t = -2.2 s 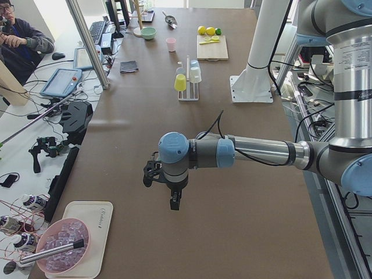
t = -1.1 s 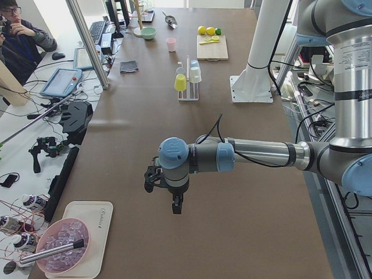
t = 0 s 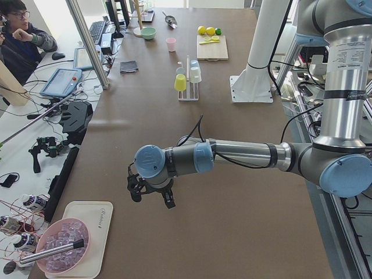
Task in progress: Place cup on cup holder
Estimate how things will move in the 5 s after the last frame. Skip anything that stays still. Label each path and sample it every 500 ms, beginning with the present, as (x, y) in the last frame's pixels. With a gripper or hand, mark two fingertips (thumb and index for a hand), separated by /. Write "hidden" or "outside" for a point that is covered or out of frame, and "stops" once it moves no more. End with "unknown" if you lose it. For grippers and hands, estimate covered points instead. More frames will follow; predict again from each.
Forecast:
person's hand: (17, 31)/(13, 35) (16, 33)/(12, 38) (15, 35)/(12, 41) (12, 37)/(9, 42) (9, 37)/(6, 42) (7, 36)/(3, 40) (7, 34)/(2, 38) (7, 32)/(1, 36) stops
robot's left gripper: (171, 201)/(165, 180) (161, 203)/(152, 183) (154, 204)/(143, 184) (153, 206)/(143, 186) (151, 206)/(138, 188) (150, 202)/(134, 188) (151, 197)/(135, 185) (153, 190)/(137, 179) (156, 188)/(140, 179) (158, 187)/(142, 178) (152, 194)/(137, 181)
robot's right gripper: outside outside outside outside outside outside/(184, 1) (177, 2)/(185, 4) (178, 4)/(186, 6) (178, 5)/(187, 9) (177, 7)/(186, 11) (170, 5)/(179, 10)

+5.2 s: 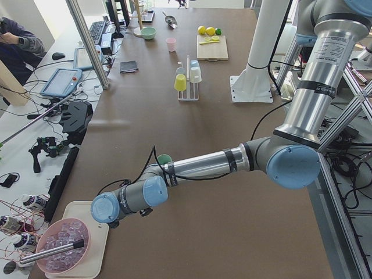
robot's left gripper: (149, 204)/(137, 187) (141, 218)/(134, 197) (135, 212)/(134, 192) (124, 184)/(127, 167) (134, 167)/(138, 152) (142, 168)/(146, 154) (148, 172)/(150, 157) (152, 170)/(152, 155) (150, 170)/(149, 155) (152, 169)/(150, 154) (156, 169)/(155, 155)
robot's right gripper: (167, 5)/(177, 10) (160, 8)/(170, 14) (155, 13)/(165, 19) (155, 21)/(165, 26) (156, 27)/(166, 31) (159, 33)/(169, 35) (162, 38)/(172, 40) (162, 40)/(172, 42) (163, 42)/(173, 43) stops

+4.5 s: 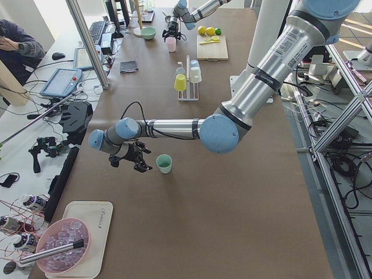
green cup: (164, 164) (165, 164) (165, 163) (165, 163) (165, 163) (166, 163) (167, 162) (166, 156) (158, 137) (149, 115) (142, 94)
pink cup: (171, 45) (171, 45) (171, 45) (171, 45) (171, 45) (170, 44) (167, 43) (163, 44) (161, 47) (159, 52) (159, 56)
robot's left gripper: (151, 169)/(150, 154) (156, 169)/(155, 155) (161, 171)/(160, 157) (163, 174)/(162, 159) (165, 174)/(163, 160) (166, 174)/(165, 160) (169, 172)/(168, 159) (169, 166)/(168, 156) (156, 149)/(155, 137) (146, 122)/(146, 109) (134, 104)/(137, 91)
robot's right gripper: (164, 43)/(174, 45) (164, 44)/(174, 46) (165, 45)/(175, 47) (166, 46)/(174, 47) (166, 45)/(174, 46) (165, 44)/(173, 47) (163, 42)/(169, 46) (162, 42)/(164, 47) (161, 46)/(160, 51) (159, 50)/(156, 55) (161, 56)/(155, 60)

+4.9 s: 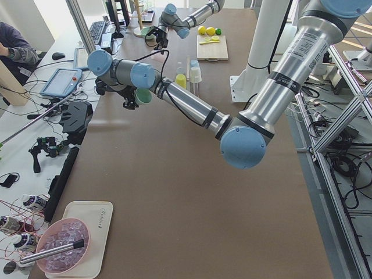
green cup: (142, 96) (142, 86) (141, 76) (143, 67) (158, 64) (172, 61) (186, 58) (192, 58) (196, 60) (196, 62) (196, 63)
pink cup: (158, 56) (166, 57) (174, 57) (181, 58) (179, 58) (178, 57) (177, 58) (179, 63) (180, 67) stops
person's hand: (0, 44)/(0, 48) (0, 44)/(0, 47) (1, 43)/(0, 46) (1, 42)/(0, 45) (1, 42)/(0, 43) (2, 42)/(0, 41) (2, 42)/(0, 39) stops
robot's left gripper: (137, 106)/(139, 93) (121, 94)/(128, 83) (115, 79)/(125, 71) (135, 62)/(147, 57) (162, 53)/(174, 48) (178, 54)/(190, 51) (179, 57)/(190, 54) (185, 57)/(195, 54) (190, 59)/(200, 57) (189, 61)/(199, 59) (189, 64)/(199, 62)
robot's right gripper: (161, 56)/(155, 60) (168, 57)/(161, 60) (179, 59)/(171, 62) (180, 59)/(172, 61) (180, 61)/(171, 62) (181, 62)/(172, 62) (182, 61)/(173, 61) (183, 59)/(171, 59) (180, 52)/(169, 54) (180, 48)/(173, 51) (180, 44)/(176, 46)

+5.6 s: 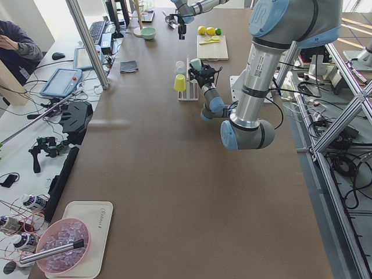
green cup: (196, 65) (196, 71) (196, 76) (195, 82) stops
robot's left gripper: (190, 64)/(200, 62) (189, 64)/(199, 61) (189, 64)/(198, 61) (189, 63)/(199, 61) (188, 64)/(201, 61) (182, 61)/(196, 57) (166, 58)/(180, 53) (147, 69)/(159, 63) (130, 96)/(141, 88) (132, 124)/(140, 113) (142, 152)/(147, 139)
robot's right gripper: (182, 41)/(179, 41) (176, 45)/(172, 44) (169, 48)/(166, 48) (163, 49)/(161, 50) (155, 42)/(154, 46) (150, 32)/(150, 40) (152, 26)/(153, 34) (158, 23)/(159, 29) (162, 22)/(164, 28) (168, 20)/(169, 24) (169, 18)/(172, 22)

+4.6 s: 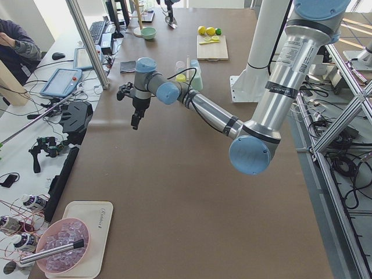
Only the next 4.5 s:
robot's left gripper: (135, 130)/(141, 119) (144, 162)/(150, 147) (162, 195)/(166, 175) (171, 199)/(172, 178) (172, 197)/(172, 176) (172, 193)/(173, 172) (171, 189)/(172, 168) (171, 192)/(171, 171) stops
robot's right gripper: (169, 19)/(170, 23) (168, 18)/(172, 22) (166, 19)/(173, 23) (166, 20)/(173, 24) (164, 24)/(170, 29) (157, 31)/(161, 37) (154, 29)/(153, 34) (154, 28)/(152, 32) (148, 21)/(150, 29) (140, 11)/(147, 22)

